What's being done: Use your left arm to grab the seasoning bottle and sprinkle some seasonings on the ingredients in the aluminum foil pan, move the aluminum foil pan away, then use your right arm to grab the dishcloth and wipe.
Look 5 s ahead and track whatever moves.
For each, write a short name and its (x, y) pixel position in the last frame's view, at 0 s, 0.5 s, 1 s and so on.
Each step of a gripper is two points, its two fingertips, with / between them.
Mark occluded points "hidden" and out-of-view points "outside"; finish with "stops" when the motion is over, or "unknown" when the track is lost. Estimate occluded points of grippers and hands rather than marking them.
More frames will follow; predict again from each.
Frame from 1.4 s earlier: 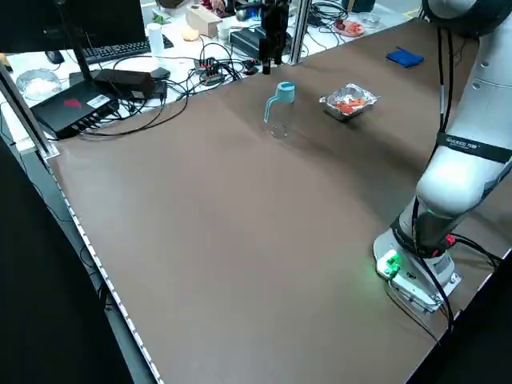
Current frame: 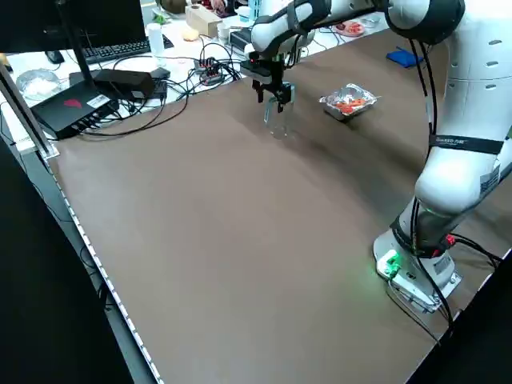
robot's left gripper: (261, 101)/(280, 111) (262, 109)/(280, 117) (261, 110)/(277, 118) (262, 110)/(276, 117) (263, 109)/(275, 115) (262, 110)/(274, 116) (263, 110)/(274, 117) (265, 109)/(275, 115) (265, 110)/(274, 116) stops

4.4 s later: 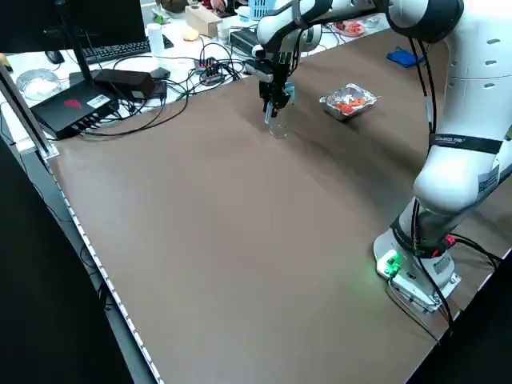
clear seasoning bottle with blue lid: (282, 110) (282, 109) (282, 109) (297, 93) (312, 76) (325, 64) (325, 66) (325, 72) (325, 79) stops
robot's left gripper: (266, 111)/(274, 116) (268, 111)/(272, 113) (268, 109)/(272, 111) (280, 86)/(284, 88) (299, 66)/(304, 68) (314, 58)/(318, 60) (316, 59)/(320, 62) (318, 63)/(322, 66) (323, 69)/(326, 72) (319, 71)/(323, 74) (325, 67)/(328, 70)

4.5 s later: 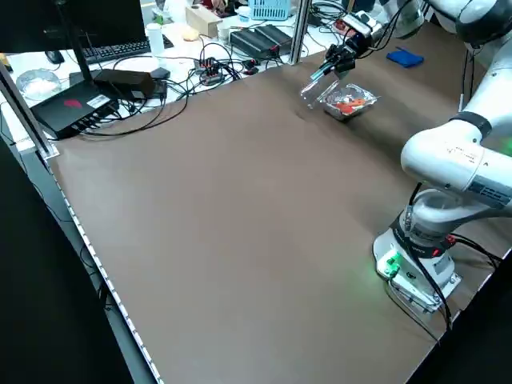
clear seasoning bottle with blue lid: (325, 86) (326, 83) (326, 81) (330, 76) (333, 71) (335, 63) (335, 54) (327, 61) (315, 79) (302, 97) (296, 104)
robot's left gripper: (319, 71)/(323, 74) (325, 67)/(328, 70) (324, 66)/(327, 69) (328, 58)/(331, 61) (331, 52)/(334, 55) (335, 55)/(339, 58) (325, 53)/(330, 55) (308, 46)/(313, 48) (283, 71)/(287, 73) (286, 99)/(289, 102) (283, 105)/(287, 108)

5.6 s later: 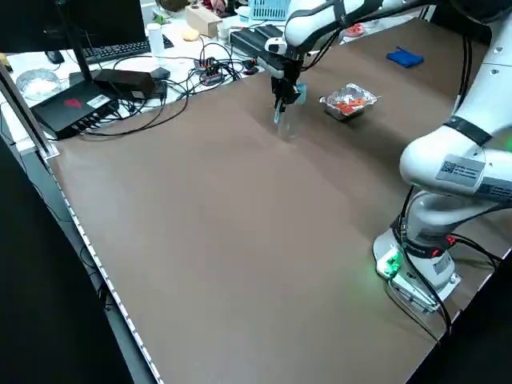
robot's left gripper: (277, 108)/(281, 111) (272, 105)/(280, 112) (269, 80)/(283, 92) (268, 58)/(279, 69) (270, 51)/(278, 62) (276, 46)/(277, 55) (295, 39)/(284, 46) (310, 40)/(292, 45) (324, 44)/(306, 48) (338, 64)/(324, 69) (334, 89)/(323, 95)

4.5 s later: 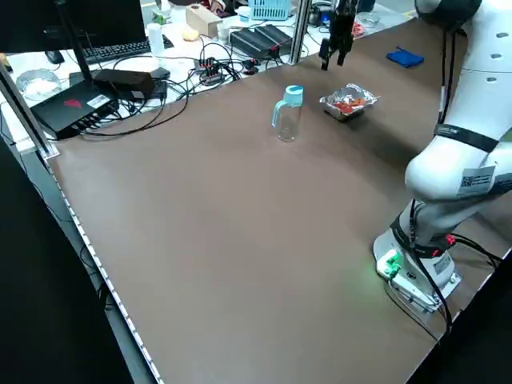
aluminum foil pan with food: (349, 102) (349, 102) (349, 102) (351, 102) (367, 110) (383, 119) (391, 123) stops
robot's left gripper: (338, 62)/(323, 66) (334, 89)/(323, 94) (337, 102)/(328, 109) (337, 109)/(334, 111) (349, 117)/(349, 117) (373, 124)/(373, 124) (379, 123)/(371, 126) (339, 56)/(325, 58) (328, 23)/(308, 22) (333, 13)/(309, 13) (334, 14)/(310, 14)
robot's right gripper: outside outside outside outside outside outside (433, 20)/(423, 22) (413, 43)/(404, 47) (411, 52)/(404, 56) (408, 58)/(403, 61) (406, 61)/(405, 61)

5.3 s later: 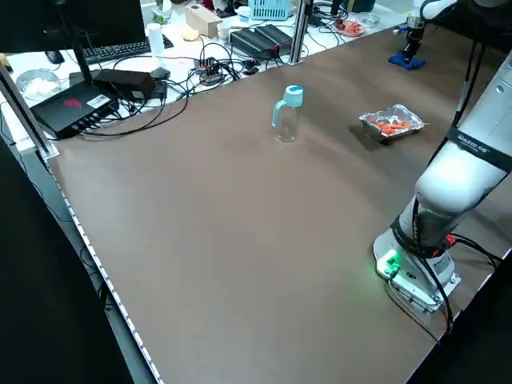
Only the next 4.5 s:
blue dishcloth: (406, 61) (394, 72) (375, 78) (371, 83) (373, 89) (373, 95) (368, 100) (369, 100) (370, 97) (369, 95)
robot's left gripper: (333, 14)/(309, 14) (323, 16)/(300, 17) (324, 17)/(300, 18) (323, 18)/(299, 19) stops
robot's right gripper: (407, 63)/(407, 63) (398, 69)/(398, 70) (380, 74)/(379, 74) (363, 91)/(362, 91) (363, 98)/(362, 98) (367, 95)/(366, 95) (362, 104)/(361, 104) (371, 96)/(370, 96) (364, 106)/(363, 106) (365, 101)/(364, 101)

